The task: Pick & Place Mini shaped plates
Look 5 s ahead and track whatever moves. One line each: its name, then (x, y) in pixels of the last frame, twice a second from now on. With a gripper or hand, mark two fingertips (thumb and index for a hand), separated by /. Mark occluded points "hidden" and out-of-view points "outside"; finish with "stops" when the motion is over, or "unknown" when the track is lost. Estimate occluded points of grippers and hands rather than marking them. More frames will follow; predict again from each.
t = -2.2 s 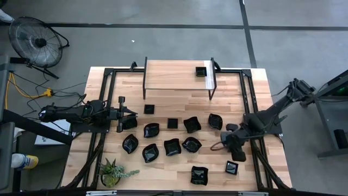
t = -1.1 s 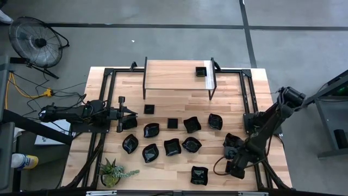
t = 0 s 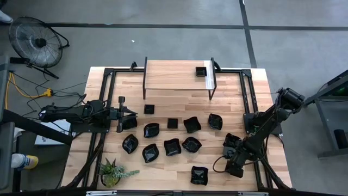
small black square dish: (232, 168) hidden (208, 137) (202, 96) (201, 73) (200, 68) (201, 70) (198, 71) (200, 71) hidden hidden
human hand: outside outside outside outside outside (240, 193)/(253, 192) (234, 187)/(249, 182) (231, 183)/(246, 178) (235, 187)/(251, 182) (227, 191)/(243, 187) (220, 195)/(234, 193)
robot's right gripper: (234, 165)/(235, 165) (229, 168)/(229, 168) (209, 134)/(209, 134) (204, 95)/(204, 95) (203, 71)/(203, 71) (203, 70)/(203, 70) (204, 72)/(205, 72) (203, 72)/(204, 72) (203, 69)/(205, 69) (197, 66)/(198, 64) (191, 68)/(191, 65)

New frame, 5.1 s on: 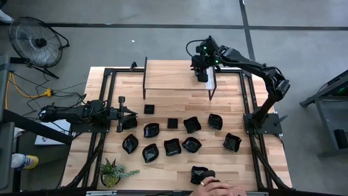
robot's right gripper: (191, 69)/(191, 67) (193, 71)/(193, 68) (195, 68)/(195, 65) (196, 88)/(196, 85) (204, 119)/(204, 117) (210, 129)/(211, 127) (212, 129)/(214, 124) (211, 130)/(213, 124) (212, 128)/(213, 123) (212, 128)/(213, 124) (212, 127)/(212, 126)

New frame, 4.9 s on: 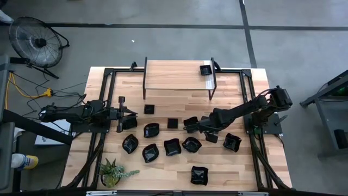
black leaf-shaped dish: hidden hidden hidden (198, 102) (190, 93) (184, 78) (184, 73) stops
robot's right gripper: (212, 128)/(212, 126) (212, 127)/(212, 127) (209, 125)/(209, 125) (201, 118)/(201, 118) (188, 100)/(188, 100) (185, 85)/(185, 85) (186, 79)/(186, 79) (186, 80)/(186, 80) (186, 79)/(186, 79) (186, 80)/(185, 76) (192, 88)/(191, 82)

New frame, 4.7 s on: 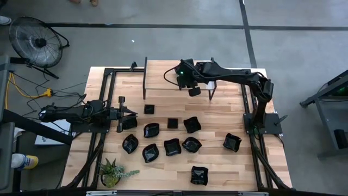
robot's right gripper: (186, 81)/(185, 76) (194, 96)/(193, 90) (199, 109)/(198, 104) (202, 124)/(202, 118) (203, 146)/(200, 141) (201, 150)/(198, 146) (199, 151)/(196, 147) (198, 150)/(195, 146) (198, 150)/(195, 146) (198, 149)/(197, 148) (199, 148)/(199, 148)

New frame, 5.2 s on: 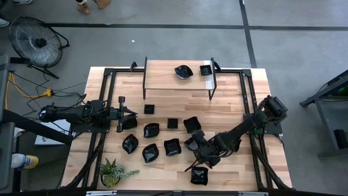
black leaf-shaped dish: (193, 144) (190, 140) (189, 126) (188, 112) (187, 98) (186, 83) (182, 69) (182, 66) (183, 68) stops
robot's right gripper: (199, 148)/(199, 148) (197, 144)/(197, 144) (191, 125)/(191, 125) (188, 113)/(188, 113) (193, 104)/(193, 104) (191, 87)/(191, 87) (186, 75)/(186, 75) (185, 73)/(185, 73) (186, 74)/(186, 74) stops

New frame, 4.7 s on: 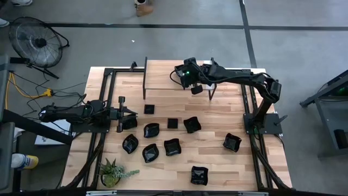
robot's right gripper: (187, 75)/(187, 75) (188, 76)/(187, 73) (187, 77)/(186, 73) (189, 92)/(188, 88) (185, 108)/(184, 104) (176, 121)/(175, 117) (174, 127)/(173, 123) (173, 130)/(172, 127) stops

